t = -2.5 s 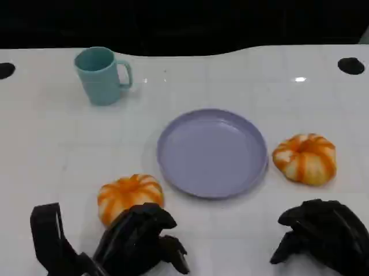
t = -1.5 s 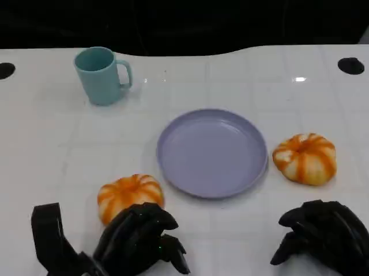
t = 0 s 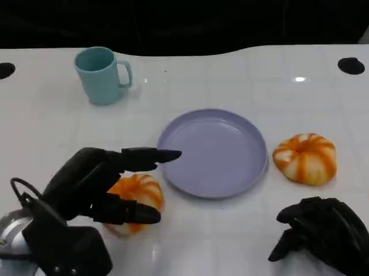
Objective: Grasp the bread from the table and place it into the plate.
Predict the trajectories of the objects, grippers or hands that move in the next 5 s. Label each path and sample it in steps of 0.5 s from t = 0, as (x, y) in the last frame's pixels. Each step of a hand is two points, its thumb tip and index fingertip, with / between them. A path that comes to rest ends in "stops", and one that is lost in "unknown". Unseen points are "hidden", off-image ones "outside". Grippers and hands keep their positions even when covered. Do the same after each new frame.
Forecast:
orange striped bread roll: (130, 204) (130, 204) (130, 204) (130, 204) (130, 204) (130, 203) (131, 200) (133, 194) (138, 180) (146, 162) (172, 134)
left black robot hand: (159, 217)/(180, 154) (143, 230)/(166, 161) (127, 243)/(152, 169) (127, 242)/(147, 174) (131, 235)/(146, 176) (135, 228)/(145, 178) (140, 221)/(144, 179) (143, 211)/(143, 176) (142, 191)/(140, 162) (142, 168)/(141, 143) (164, 156)/(164, 116)

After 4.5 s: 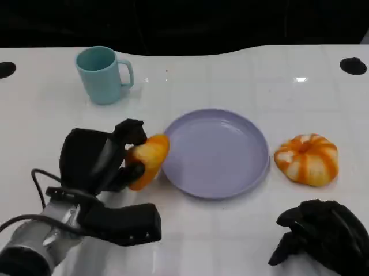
orange striped bread roll: (146, 162) (172, 134) (198, 131) (213, 156) (221, 171) stops
left black robot hand: (142, 168)/(141, 143) (164, 156)/(164, 116) (189, 151)/(191, 109) (200, 160)/(200, 124) (204, 165)/(204, 132) (195, 165)/(195, 130) (177, 172)/(178, 130) (153, 226)/(172, 131) (163, 260)/(182, 161) (167, 267)/(184, 168) (168, 261)/(180, 164)
right black robot hand: (271, 263)/(278, 223) (270, 263)/(278, 222) (270, 262)/(278, 221) (270, 262)/(278, 221) (270, 262)/(277, 221) (270, 263)/(277, 221) (270, 265)/(277, 224) (269, 268)/(276, 227) (269, 269)/(276, 228) stops

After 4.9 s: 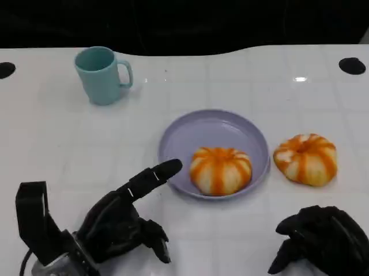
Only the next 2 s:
left black robot hand: (168, 261)/(180, 163) (168, 262)/(180, 167) (170, 257)/(181, 166) (183, 235)/(176, 162) (191, 203)/(169, 149)

